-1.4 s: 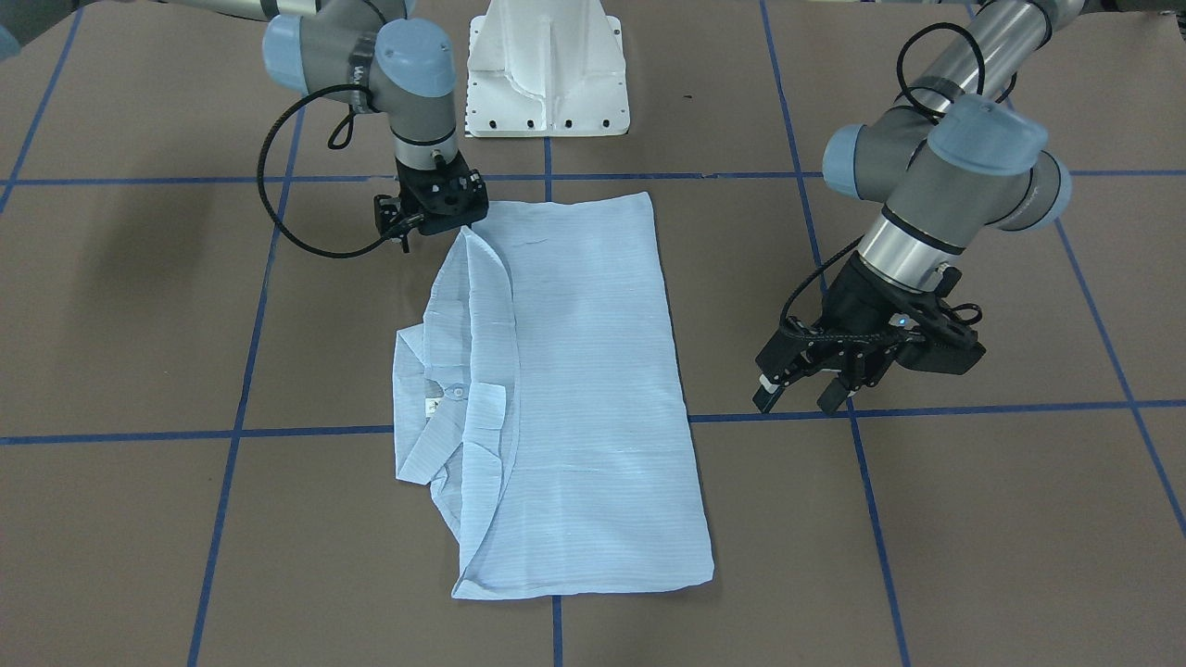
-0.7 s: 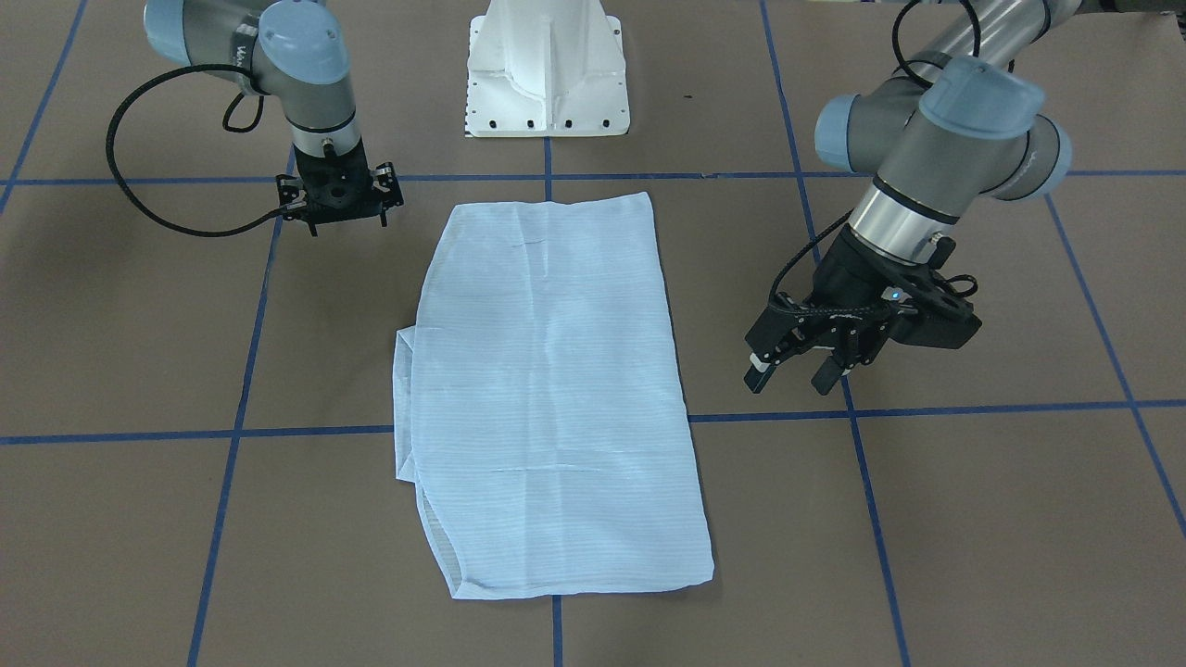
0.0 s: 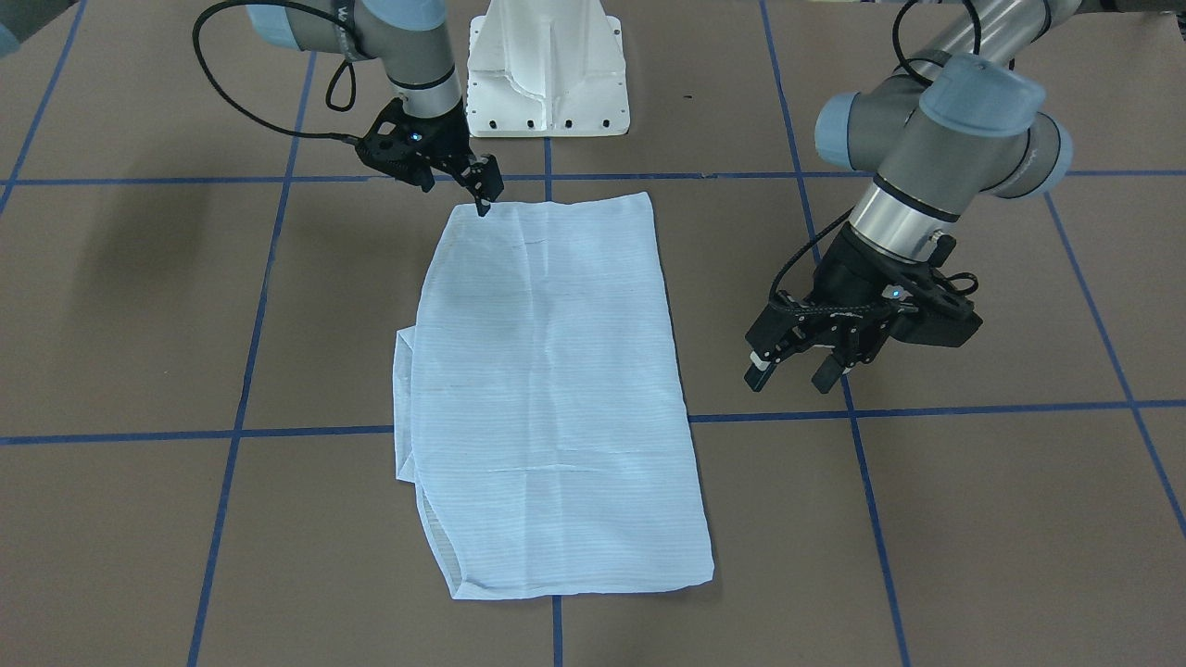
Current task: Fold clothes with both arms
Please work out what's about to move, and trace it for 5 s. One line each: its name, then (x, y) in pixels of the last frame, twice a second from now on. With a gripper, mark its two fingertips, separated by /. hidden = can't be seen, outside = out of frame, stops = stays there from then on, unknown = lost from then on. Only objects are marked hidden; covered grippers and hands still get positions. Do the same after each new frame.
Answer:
robot's left gripper: (815, 389)/(753, 387) (807, 387)/(745, 384) (800, 385)/(737, 380) (796, 384)/(734, 379) (796, 383)/(733, 378) (791, 381)/(728, 376) (785, 378)/(723, 373) (768, 369)/(708, 365) (673, 264)/(626, 268) (651, 202)/(610, 213) (650, 195)/(615, 207)
robot's right gripper: (491, 211)/(445, 185) (490, 216)/(465, 181) (480, 232)/(458, 195) (487, 238)/(465, 203) (487, 237)/(466, 203) (487, 236)/(467, 207) (482, 231)/(476, 222) (481, 228)/(481, 227) (482, 217)/(481, 216) stops

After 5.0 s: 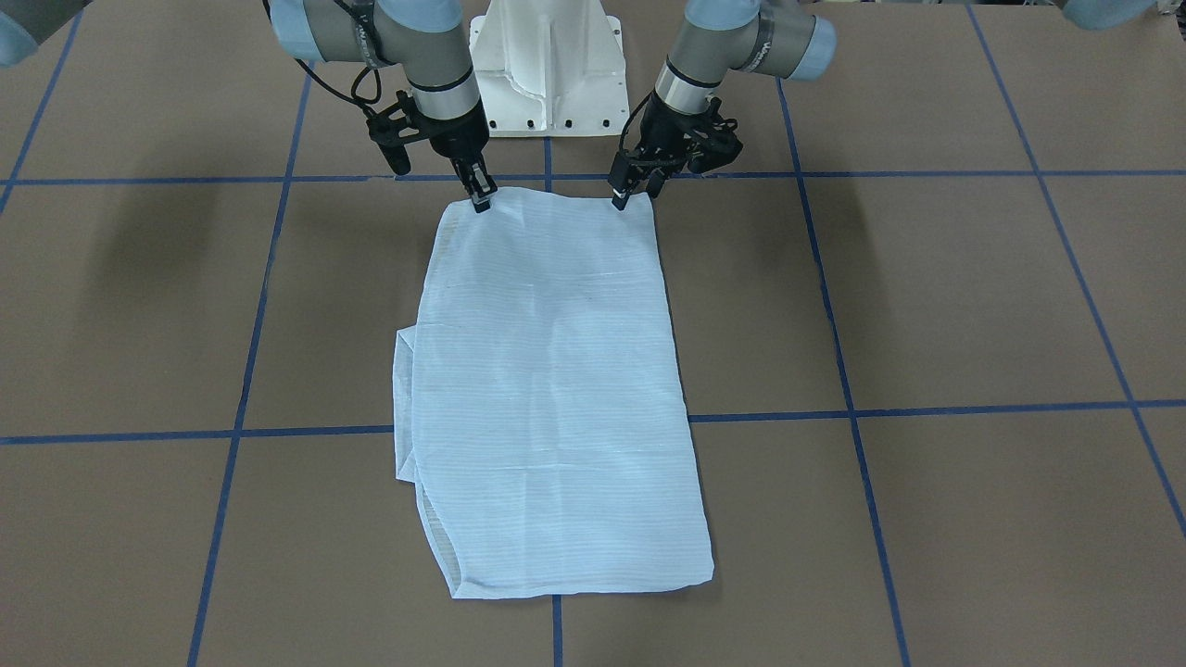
light blue shirt: (554, 398) (552, 369) (549, 340) (547, 311) (550, 353) (554, 378) (559, 394) (562, 404) stops
robot's left gripper: (651, 195)/(615, 207) (635, 203)/(626, 206) (623, 165)/(623, 165) (622, 94)/(622, 94) (642, 199)/(642, 199) (676, 351)/(676, 351) (688, 437)/(688, 437) (719, 482)/(697, 488) (762, 478)/(704, 489) (874, 436)/(812, 429) (1089, 396)/(1019, 374)
robot's right gripper: (483, 211)/(482, 210) (481, 211)/(481, 211) (479, 193)/(478, 193) (459, 143)/(459, 142) (466, 234)/(466, 233) (505, 395)/(504, 395) (508, 466)/(508, 465) (518, 514)/(502, 495) (458, 555)/(407, 509) (183, 520)/(112, 501) outside

